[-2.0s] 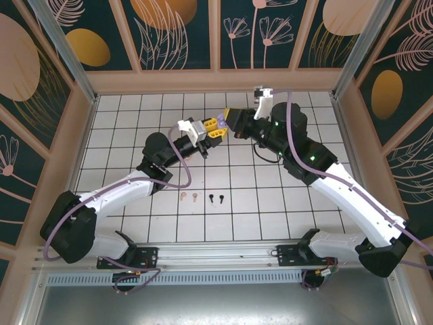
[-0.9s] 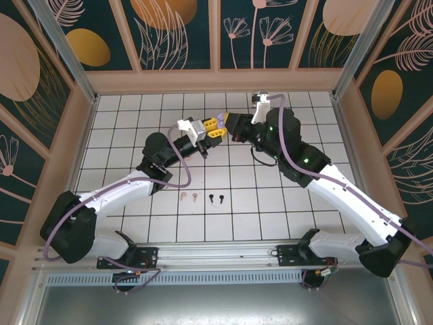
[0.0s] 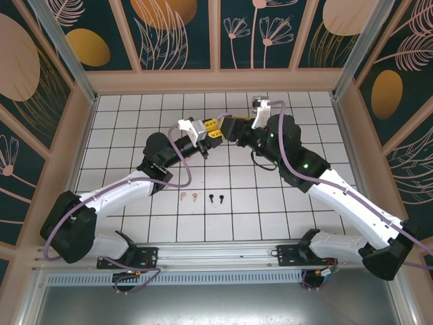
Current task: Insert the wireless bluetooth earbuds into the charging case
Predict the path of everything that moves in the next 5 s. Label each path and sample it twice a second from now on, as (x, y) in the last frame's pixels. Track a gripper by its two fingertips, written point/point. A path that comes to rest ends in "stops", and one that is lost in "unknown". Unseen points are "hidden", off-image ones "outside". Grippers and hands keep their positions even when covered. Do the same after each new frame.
purple charging case: (224, 121) (224, 121) (228, 132) (233, 135) (237, 137) (255, 152) (266, 161) (266, 169) stops
robot's left gripper: (224, 123)/(226, 128) (223, 124)/(226, 129) (228, 136)/(229, 141) (231, 137)/(233, 142) (236, 137)/(238, 141) (255, 154)/(258, 155) (265, 164)/(268, 163) (264, 171)/(268, 169) (260, 170)/(269, 167) (244, 139)/(263, 140) (203, 112)/(230, 112)
robot's right gripper: (223, 119)/(233, 119) (241, 109)/(252, 110) (234, 107)/(235, 107) (238, 128)/(239, 128) (275, 125)/(283, 130) (287, 135)/(297, 142) (286, 137)/(297, 145) (285, 137)/(295, 144) (283, 135)/(295, 143) (283, 132)/(296, 140) (271, 128)/(284, 135)

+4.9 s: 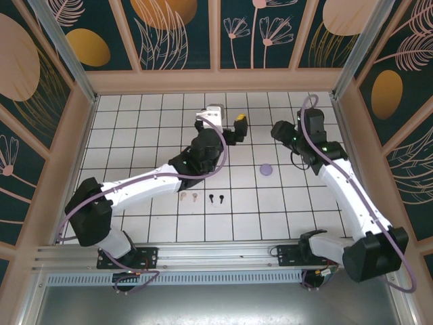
black charging case: hidden (208, 136) hidden hidden hidden hidden hidden hidden (219, 172) hidden hidden
robot's left gripper: (212, 113)/(240, 114) (162, 120)/(188, 112) (142, 122)/(162, 108) (139, 122)/(158, 108) (142, 123)/(160, 110) (145, 124)/(164, 111) (153, 123)/(171, 113) (158, 123)/(176, 114) stops
robot's right gripper: (276, 129)/(289, 137) (230, 126)/(246, 131) (205, 127)/(221, 131) (202, 134)/(218, 133) (203, 136)/(216, 134) (205, 140)/(214, 138) (214, 167)/(223, 162) (212, 173)/(225, 168) (211, 169)/(226, 172) (211, 175)/(226, 179) (209, 167)/(223, 171)

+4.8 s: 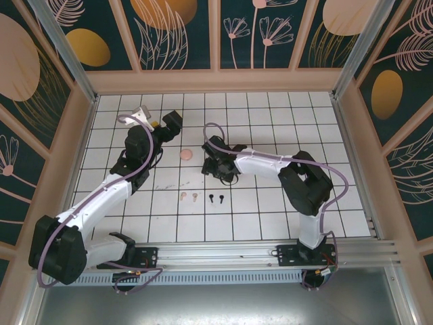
black charging case: hidden (217, 169) (216, 169) (216, 169) (216, 169) (229, 146) (228, 135) (222, 135) (219, 135) stops
robot's left gripper: (157, 122)/(175, 112) (156, 123)/(174, 114) (155, 123)/(173, 113) (153, 124)/(171, 114) (154, 126)/(171, 115) (176, 144)/(191, 139) (201, 142)/(210, 142) (211, 140)/(217, 141) (215, 137)/(219, 137) (216, 136)/(219, 137) (216, 134)/(218, 134)
robot's right gripper: (208, 170)/(223, 175) (210, 162)/(225, 167) (208, 163)/(224, 165) (211, 167)/(226, 169) (212, 167)/(222, 168) (230, 142)/(239, 147) (226, 130)/(233, 137) (217, 129)/(225, 137) (215, 131)/(222, 138) (215, 130)/(222, 137) (214, 127)/(221, 135)

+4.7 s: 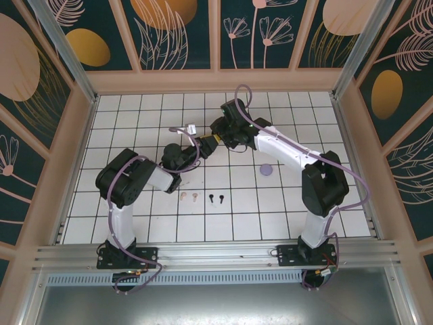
black charging case: (217, 134) (220, 134) (222, 133) (228, 143) (229, 148) (229, 147) (229, 144) (231, 147) (231, 146) (232, 144) (234, 140)
robot's left gripper: (216, 135)/(219, 136) (216, 134)/(218, 134) (218, 136)/(219, 136) (226, 144)/(227, 145) (228, 152)/(229, 153) (227, 149)/(228, 150) (227, 147)/(228, 149) (229, 150)/(229, 152) (229, 150)/(229, 151) stops
robot's right gripper: (215, 129)/(222, 136) (214, 126)/(221, 134) (231, 112)/(243, 126) (245, 142)/(258, 144) (233, 148)/(244, 147) (234, 145)/(243, 145) (242, 147)/(252, 147) (239, 149)/(245, 148) (237, 149)/(242, 148) (234, 146)/(236, 146) (234, 144)/(235, 144)

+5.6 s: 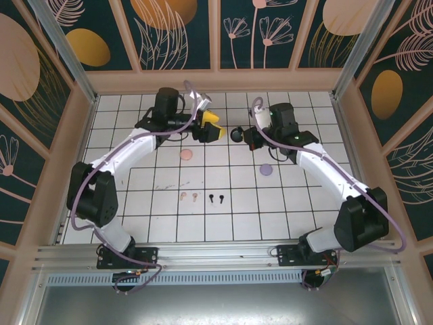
black charging case: (237, 135) (231, 141) (224, 143) (222, 144) (221, 144) (221, 145) (210, 127) (185, 115) (156, 108) (153, 108) (159, 110)
robot's left gripper: (218, 120)/(224, 131) (220, 140)/(222, 147) (220, 143)/(221, 149) (221, 144)/(222, 148) (221, 146)/(221, 147) (221, 147)/(221, 148) (212, 130)/(214, 133) (183, 114)/(187, 116) (157, 110)/(161, 111) (155, 111)/(160, 112) (163, 114)/(167, 115)
robot's right gripper: (244, 134)/(244, 134) (237, 141)/(237, 141) (228, 142)/(228, 142) (227, 143)/(228, 143) (227, 142)/(227, 142) (227, 143)/(236, 137) (235, 149)/(247, 146) (215, 183)/(226, 182) (206, 190)/(216, 189) (206, 194)/(215, 193) (207, 195)/(215, 194)

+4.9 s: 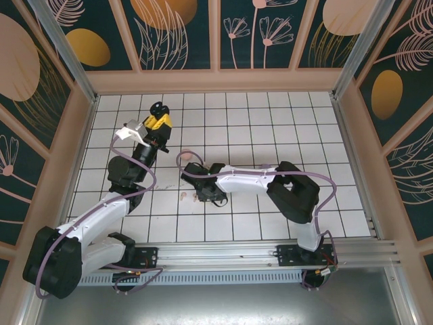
black charging case: (159, 110) (162, 111) (166, 113) (176, 119) (188, 126) (200, 131) (211, 132) stops
robot's left gripper: (162, 113)/(166, 115) (164, 114)/(169, 116) (168, 116)/(172, 118) (175, 120)/(179, 122) (182, 124)/(185, 127) (202, 138)/(205, 142) (213, 136)/(216, 141) stops
robot's right gripper: (207, 195)/(215, 194) (208, 196)/(215, 195) (209, 196)/(214, 195) (211, 194)/(213, 194) (218, 162)/(221, 162) (230, 125)/(233, 125) (221, 125)/(223, 125) (213, 130)/(215, 129) stops

